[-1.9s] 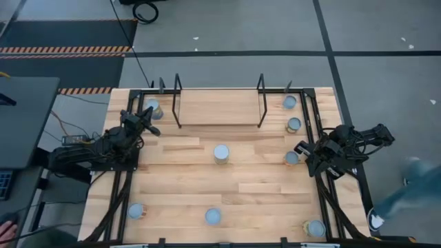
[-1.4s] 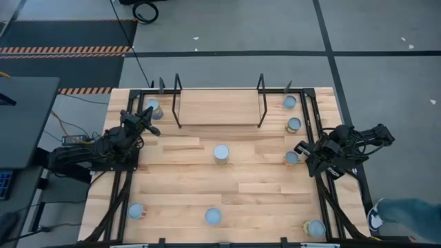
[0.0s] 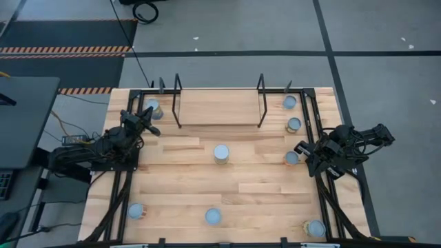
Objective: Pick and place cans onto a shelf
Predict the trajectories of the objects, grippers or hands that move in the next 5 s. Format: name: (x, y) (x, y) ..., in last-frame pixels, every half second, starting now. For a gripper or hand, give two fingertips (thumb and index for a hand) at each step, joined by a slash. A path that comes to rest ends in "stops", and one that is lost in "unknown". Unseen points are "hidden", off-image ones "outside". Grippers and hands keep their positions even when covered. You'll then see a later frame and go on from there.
robot's right gripper: (310, 176)/(310, 176) (310, 176)/(310, 176) (310, 176)/(310, 176) (310, 156)/(310, 156) (280, 136)/(280, 135) (259, 135)/(259, 135) (226, 153)/(226, 139) (217, 160)/(217, 142) (217, 160)/(217, 143) (222, 160)/(221, 143) (242, 145)/(238, 129)

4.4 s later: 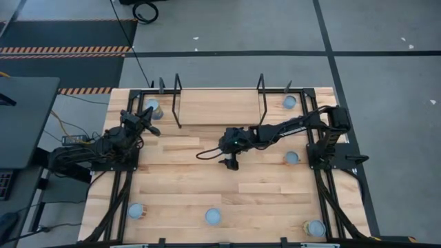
tin can with yellow-green label: (226, 152) hidden (243, 142) (230, 128) (218, 115) (216, 110) (218, 113) (221, 109) stops
robot's right gripper: (219, 162)/(219, 146) (241, 147)/(237, 130) (245, 149)/(240, 133) (245, 153)/(241, 139) (218, 137)/(218, 122) (210, 110)/(220, 100) (211, 113)/(220, 103) (212, 110)/(223, 99) (213, 104)/(224, 92) (225, 118)/(233, 103) (227, 112)/(233, 98)

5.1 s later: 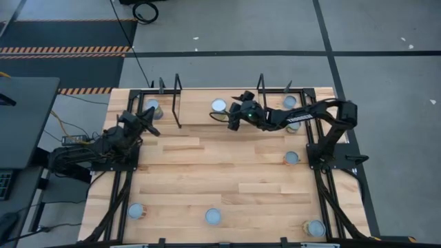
robot's left gripper: (154, 107)/(155, 107) (162, 113)/(163, 114) (148, 103)/(153, 106) (137, 99)/(153, 100) (139, 101)/(155, 99) (141, 106)/(156, 105) (144, 106)/(160, 107) (144, 106)/(160, 105) (147, 105)/(162, 105) stops
robot's right gripper: (225, 111)/(232, 97) (224, 115)/(231, 100) (227, 128)/(233, 112) (228, 131)/(234, 115) (227, 131)/(233, 116) (229, 139)/(234, 123) stops

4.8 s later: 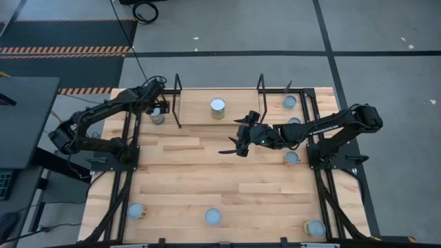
tin can with blue and yellow label: (156, 115) (156, 115) (154, 116) (161, 103) (193, 87) (213, 79) (216, 81) (217, 87) stops
hand on the left: outside outside outside outside outside (187, 239)/(181, 229) (195, 227)/(187, 215) (200, 227)/(195, 214) (205, 225)/(201, 212) stops
robot's left gripper: (146, 108)/(162, 108) (147, 109)/(162, 109) (145, 110)/(159, 111) (145, 96)/(159, 101) (184, 77)/(195, 87) (208, 68)/(216, 78) (211, 71)/(217, 80) (215, 81)/(218, 93) (218, 79)/(220, 91) (218, 82)/(219, 94) (218, 82)/(219, 95)
robot's right gripper: (229, 137)/(234, 121) (229, 138)/(234, 122) (231, 138)/(235, 122) (238, 132)/(243, 115) (243, 132)/(248, 115) (245, 133)/(251, 118) stops

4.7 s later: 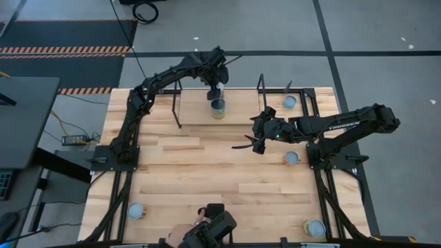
hand on the left: (207, 223)/(203, 210) (206, 223)/(202, 210) (206, 222)/(201, 209) (207, 223)/(202, 210) (207, 223)/(202, 211) (207, 223)/(201, 211) (205, 226)/(200, 212) (189, 243)/(180, 234) outside outside outside
robot's left gripper: (219, 82)/(220, 94) (218, 83)/(219, 96) (216, 82)/(218, 94) (218, 83)/(219, 96) (218, 84)/(218, 96) (218, 83)/(219, 96) (217, 79)/(219, 93) (209, 71)/(213, 86) (203, 95)/(202, 111) (191, 122)/(189, 140) (176, 163)/(176, 181)
robot's right gripper: (245, 136)/(250, 120) (245, 136)/(250, 120) (245, 136)/(250, 120) (245, 136)/(250, 120) (245, 136)/(250, 120) (245, 136)/(250, 120) (245, 136)/(250, 120) (244, 133)/(248, 116) (261, 129)/(266, 111) (255, 166)/(257, 149) (224, 213)/(221, 192)

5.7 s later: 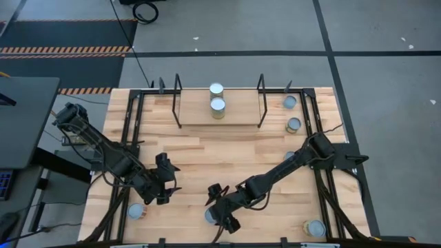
tin can with silver lid: (213, 216) (213, 216) (215, 205) (227, 148) (238, 95) (241, 94) (241, 95) (238, 95) (236, 94) stops
hand on the right: outside outside outside outside outside outside outside (265, 247)/(273, 240) (265, 246)/(272, 238) (264, 244)/(272, 234) (263, 242)/(271, 229)
robot's left gripper: (180, 171)/(181, 188) (182, 170)/(183, 188) (181, 169)/(183, 187) (181, 163)/(183, 180) (182, 159)/(185, 176) (182, 153)/(186, 170) (184, 147)/(189, 163) (185, 147)/(189, 163) stops
robot's right gripper: (216, 226)/(207, 207) (215, 226)/(207, 210) (216, 222)/(209, 207) (227, 148)/(230, 133) (231, 95)/(238, 83) (234, 93)/(243, 84) (236, 94)/(245, 86) (233, 94)/(240, 84) (227, 104)/(233, 94) (229, 98)/(236, 88) (231, 94)/(236, 84)

